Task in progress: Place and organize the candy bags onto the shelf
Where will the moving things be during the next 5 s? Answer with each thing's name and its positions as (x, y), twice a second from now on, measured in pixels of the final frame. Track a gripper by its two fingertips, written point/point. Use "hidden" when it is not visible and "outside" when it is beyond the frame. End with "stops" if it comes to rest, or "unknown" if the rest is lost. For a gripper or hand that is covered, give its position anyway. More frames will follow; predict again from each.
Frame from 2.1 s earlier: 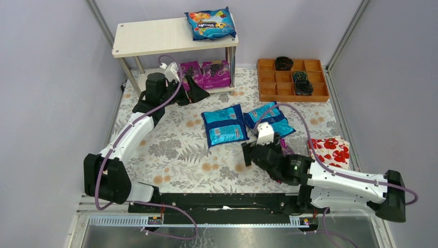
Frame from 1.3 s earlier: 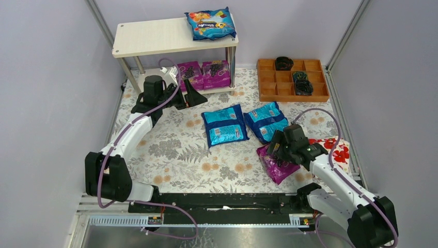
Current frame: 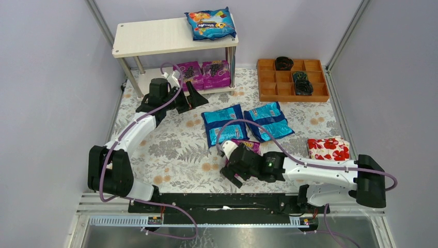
purple candy bag: (243, 158) (243, 158) (242, 157) (241, 156) (239, 154) (236, 151) (235, 150) (234, 150) (230, 150) (226, 147) (201, 115)
robot's left gripper: (195, 106)/(207, 101) (195, 109)/(207, 103) (198, 114)/(209, 107) (197, 116)/(209, 109) (207, 141)/(216, 130) (217, 159)/(225, 146) (222, 160)/(229, 148) (229, 158)/(236, 148) (227, 156)/(232, 150) (222, 149)/(226, 144) (195, 116)/(196, 111)
robot's right gripper: (233, 177)/(244, 160) (244, 181)/(246, 163) (241, 177)/(241, 167) (238, 170)/(239, 169) (235, 162)/(235, 162) (229, 157)/(229, 157) (226, 155)/(226, 155) (225, 155)/(225, 155) (222, 162)/(237, 146) (245, 148)/(264, 134) (252, 148)/(271, 135)

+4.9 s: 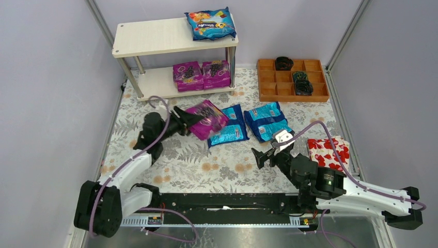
purple candy bag: (207, 119) (163, 88) (154, 83) (154, 82) (156, 82) stops
robot's left gripper: (202, 121)/(203, 116) (162, 91)/(161, 85) (154, 86)/(153, 80) (153, 83)/(153, 78) (156, 87)/(156, 77) (155, 95)/(155, 80) (156, 97)/(157, 88) (156, 91)/(156, 83) (154, 94)/(158, 79) (155, 98)/(160, 83) (155, 99)/(162, 85)
robot's right gripper: (252, 147)/(271, 134) (254, 149)/(273, 136) (259, 149)/(279, 137) (258, 151)/(277, 138) (258, 151)/(277, 139) (258, 151)/(277, 139) (258, 151)/(277, 139) (258, 151)/(277, 139) (274, 120)/(297, 118) (270, 117)/(290, 120) (266, 118)/(285, 120)

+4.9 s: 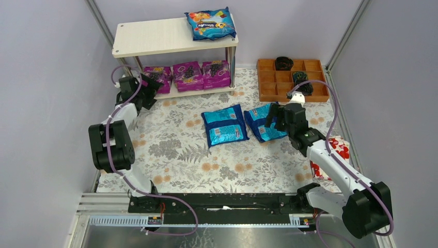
robot's left gripper: (156, 99)/(162, 84) (152, 93)/(161, 81) (180, 82)/(193, 78) (193, 90)/(208, 92) (193, 91)/(207, 92) (191, 90)/(206, 91) (192, 89)/(206, 89) (202, 114)/(212, 108) (197, 131)/(208, 125) (200, 135)/(209, 126) (206, 130)/(213, 120)
robot's right gripper: (267, 118)/(287, 120) (259, 122)/(277, 121) (240, 98)/(255, 98) (226, 74)/(237, 72) (226, 65)/(232, 63) (228, 72)/(233, 70) (230, 86)/(244, 81) (239, 120)/(256, 117) (225, 137)/(242, 134) (226, 138)/(243, 135) (226, 123)/(240, 126)

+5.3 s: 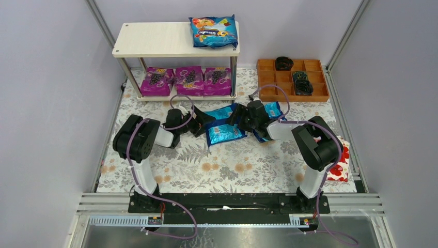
blue candy bag: (223, 125) (223, 127) (223, 127) (222, 128) (224, 128) (225, 128) (224, 128) (225, 129) (227, 130) (226, 130) (214, 126)
robot's left gripper: (209, 128)/(215, 118) (214, 135)/(217, 126) (211, 134)/(214, 127) (212, 135)/(213, 131) (213, 133)/(213, 132) (205, 135)/(208, 128) (183, 145)/(189, 133) (202, 151)/(207, 137) (216, 145)/(219, 131) (220, 139)/(223, 131) (216, 135)/(219, 131)
robot's right gripper: (226, 121)/(238, 125) (227, 120)/(238, 124) (227, 120)/(238, 125) (225, 125)/(238, 128) (213, 150)/(227, 138) (214, 151)/(227, 139) (220, 150)/(228, 143) (225, 145)/(225, 145) (224, 145)/(224, 145) (224, 145)/(224, 145) (220, 144)/(232, 136)

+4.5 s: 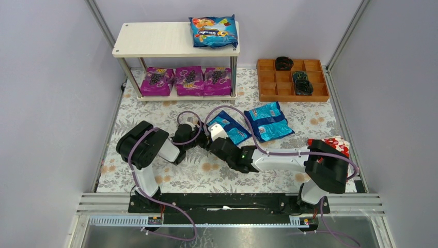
blue candy bag: (227, 130) (215, 127) (203, 122) (157, 79) (166, 42) (174, 36) stops
robot's left gripper: (220, 139)/(223, 131) (217, 135)/(219, 131) (202, 127)/(206, 125) (161, 94)/(168, 95) (159, 38)/(167, 41) (160, 36)/(165, 40) (163, 32)/(170, 40) (164, 26)/(186, 42) (142, 38)/(160, 33) (161, 66)/(163, 52) (163, 60)/(164, 52)
robot's right gripper: (224, 145)/(224, 145) (219, 145)/(231, 137) (239, 131)/(259, 124) (252, 133)/(273, 125) (256, 133)/(278, 124) (270, 135)/(292, 128) (267, 137)/(289, 128) (263, 138)/(285, 130) (264, 139)/(285, 132) stops

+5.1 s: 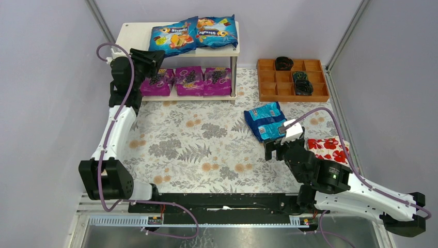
blue candy bag: (268, 122) (268, 122) (268, 122) (268, 122) (268, 122) (268, 122) (258, 128) (240, 137) (234, 140) stops
robot's left gripper: (163, 57)/(163, 51) (164, 49)/(165, 45) (162, 50)/(166, 40) (168, 87)/(180, 82) (187, 119)/(199, 115) (190, 121)/(203, 119) (190, 122)/(203, 120) (195, 131)/(206, 125) (206, 137)/(216, 131) (213, 140)/(223, 135) (212, 137)/(224, 133)
robot's right gripper: (263, 141)/(285, 133) (262, 142)/(283, 134) (260, 142)/(281, 134) (253, 144)/(273, 135) (253, 143)/(272, 138) (264, 118)/(282, 121) (255, 119)/(271, 121) (222, 142)/(238, 139) (255, 133)/(270, 137) (249, 144)/(256, 150) (245, 137)/(252, 145)

